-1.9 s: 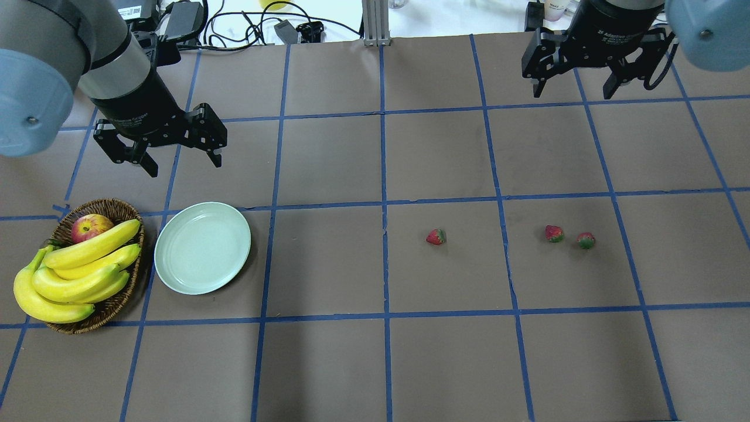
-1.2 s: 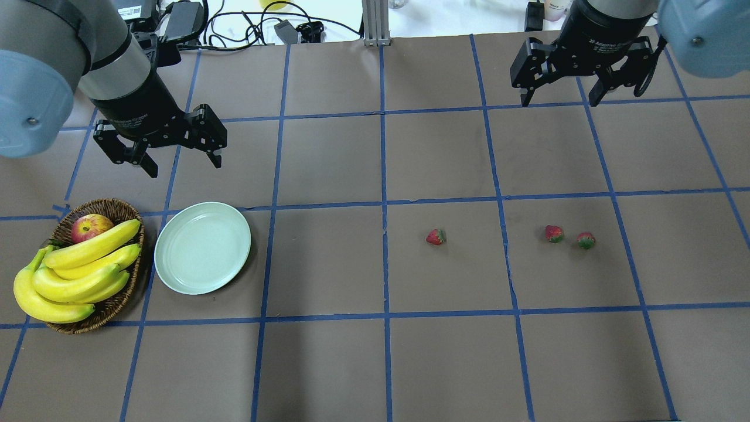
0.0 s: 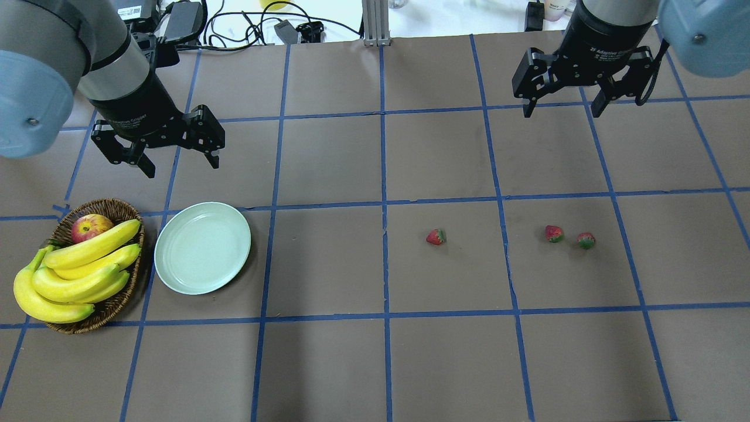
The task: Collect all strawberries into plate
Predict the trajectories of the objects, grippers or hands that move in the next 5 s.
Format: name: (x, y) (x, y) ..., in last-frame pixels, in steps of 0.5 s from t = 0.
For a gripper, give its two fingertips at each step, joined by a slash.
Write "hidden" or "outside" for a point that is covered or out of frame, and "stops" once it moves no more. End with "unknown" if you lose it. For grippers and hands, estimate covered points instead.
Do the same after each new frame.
red strawberry: (553, 233) (553, 233) (553, 233) (553, 233) (553, 233) (552, 230) (551, 227) (530, 216) (452, 202) (404, 211) (342, 231)
robot's left gripper: (157, 174)/(215, 165) (153, 170)/(212, 161) (148, 170)/(208, 162) (146, 168)/(206, 159) (142, 169)/(203, 160) (139, 170)/(200, 163) (130, 169)/(192, 165) stops
robot's right gripper: (528, 112)/(591, 112) (525, 146)/(584, 146) (538, 191)/(588, 194) (532, 224)/(574, 228) (531, 233)/(568, 235) (539, 235)/(558, 236) (541, 228)/(556, 229) (523, 217)/(538, 218) (445, 202)/(460, 206) (357, 208)/(372, 212) (332, 233)/(352, 238)

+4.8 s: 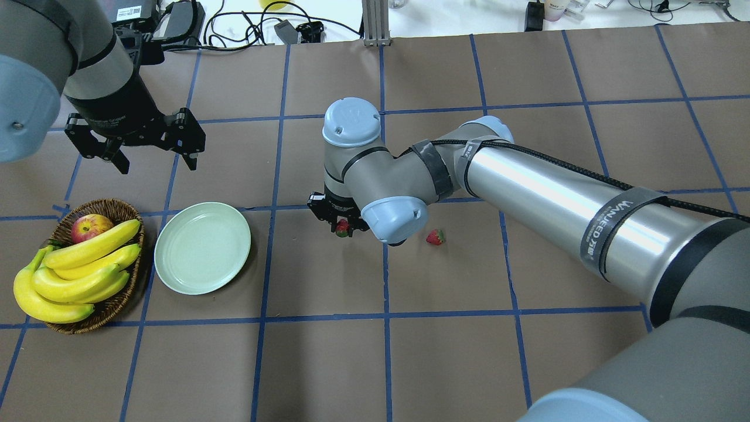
red strawberry: (436, 237) (436, 237) (436, 237) (436, 237) (435, 237) (410, 231) (379, 237) (367, 237) stops
robot's right gripper: (336, 228)/(351, 232) (328, 231)/(363, 238) (396, 217)/(440, 222) (423, 225)/(464, 230) (420, 241)/(445, 245) (400, 233)/(414, 237) (359, 245)/(373, 249) (357, 226)/(395, 235) (447, 181)/(492, 191) (528, 196)/(576, 201) (565, 234)/(605, 239)

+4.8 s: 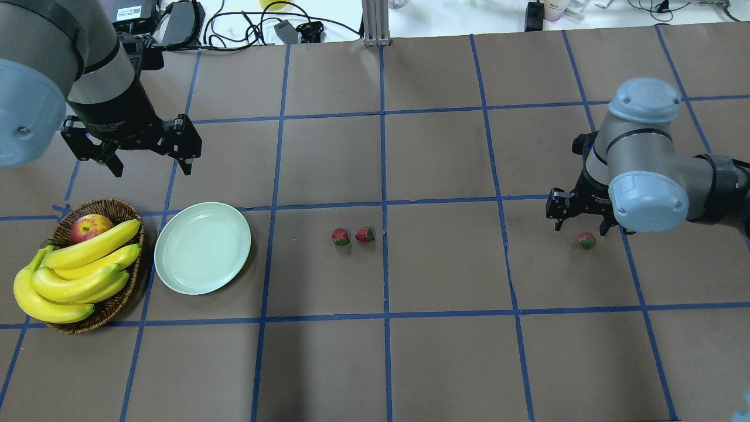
red strawberry: (585, 240) (586, 240) (588, 240) (566, 233) (510, 222) (423, 230) (354, 256) (333, 269) (311, 280) stops
robot's left gripper: (124, 173)/(187, 170) (124, 173)/(187, 171) (126, 176)/(188, 174) (130, 185)/(192, 182) (132, 188)/(193, 185) (133, 189)/(194, 187) (133, 190)/(194, 187) (132, 190)/(194, 188) (132, 188)/(193, 186) (130, 188)/(190, 185) (148, 187)/(206, 183)
robot's right gripper: (558, 226)/(601, 230) (570, 240)/(604, 244) (573, 241)/(599, 244) (570, 239)/(586, 241) (489, 220)/(505, 221) (386, 235)/(402, 240) (341, 261)/(356, 266) (335, 264)/(353, 271) (340, 245)/(378, 258) (400, 195)/(451, 205) (459, 119)/(522, 127)

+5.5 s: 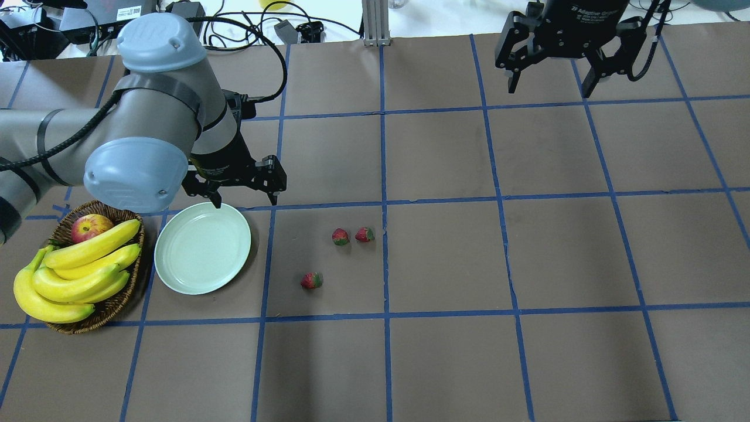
red strawberry: (311, 280) (311, 280) (311, 280) (311, 280) (311, 280) (312, 280) (304, 262) (255, 204) (186, 208) (177, 226) (196, 224)
robot's left gripper: (221, 205)/(272, 202) (257, 243)/(303, 241) (276, 266)/(319, 265) (285, 274)/(327, 274) (291, 278)/(331, 277) (300, 278)/(324, 278) (303, 259)/(320, 258) (246, 200)/(264, 201) (174, 208)/(193, 208) (168, 227)/(186, 227) (155, 224)/(189, 224)
robot's right gripper: (513, 89)/(581, 94) (526, 94)/(593, 94) (525, 101)/(592, 99) (523, 91)/(591, 89) stops

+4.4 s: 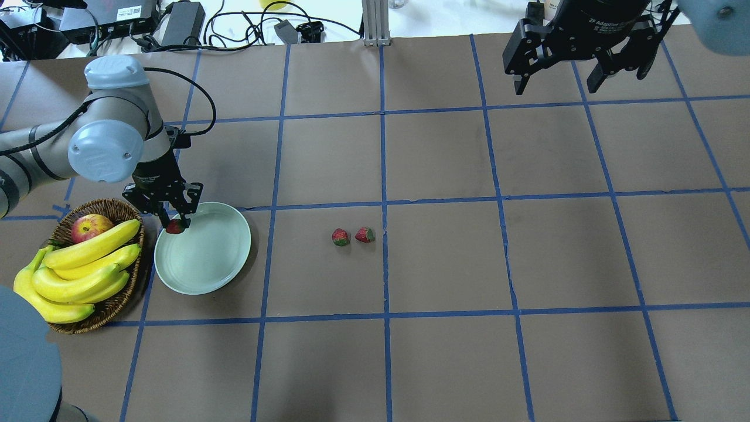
red strawberry: (341, 237) (341, 237) (341, 237) (341, 237) (341, 237) (341, 237) (341, 237) (341, 237) (340, 237) (332, 234) (305, 204)
red strawberry: (175, 226) (193, 224) (212, 222) (221, 222) (221, 222) (221, 222) hidden hidden hidden hidden (221, 222)
robot's left gripper: (168, 225)/(186, 224) (159, 227)/(187, 226) (148, 196)/(194, 194) (192, 183)/(237, 180) (267, 188)/(311, 186) (303, 217)/(344, 213) (313, 231)/(347, 227) (319, 236)/(346, 232) (320, 241)/(348, 236) (329, 241)/(343, 238) (299, 206)/(313, 204)

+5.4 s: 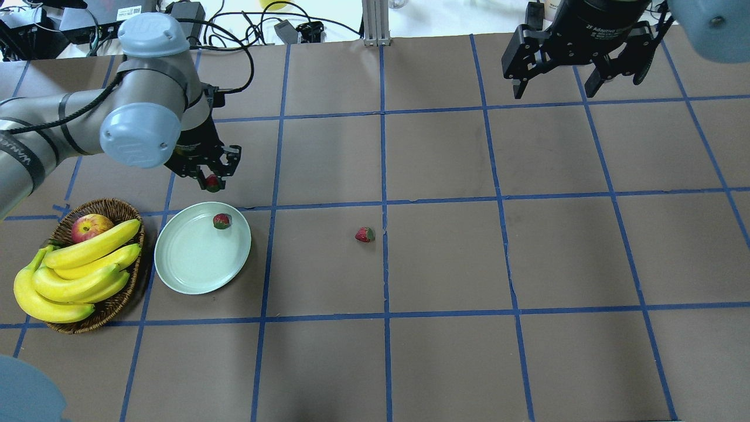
red strawberry: (212, 183) (184, 225) (199, 231) (209, 231) stops
red strawberry: (364, 234) (364, 234) (364, 234) (364, 234) (364, 234) (364, 234) (364, 234) (365, 234) (366, 234) (351, 213) (262, 189)
robot's left gripper: (208, 187)/(224, 187) (173, 231)/(190, 230) (163, 225)/(201, 223) (197, 181)/(242, 179) (289, 180)/(332, 174) (328, 207)/(369, 197) (338, 230)/(375, 218) (348, 236)/(378, 226) (359, 236)/(373, 231) (347, 216)/(362, 212) (250, 180)/(267, 180)

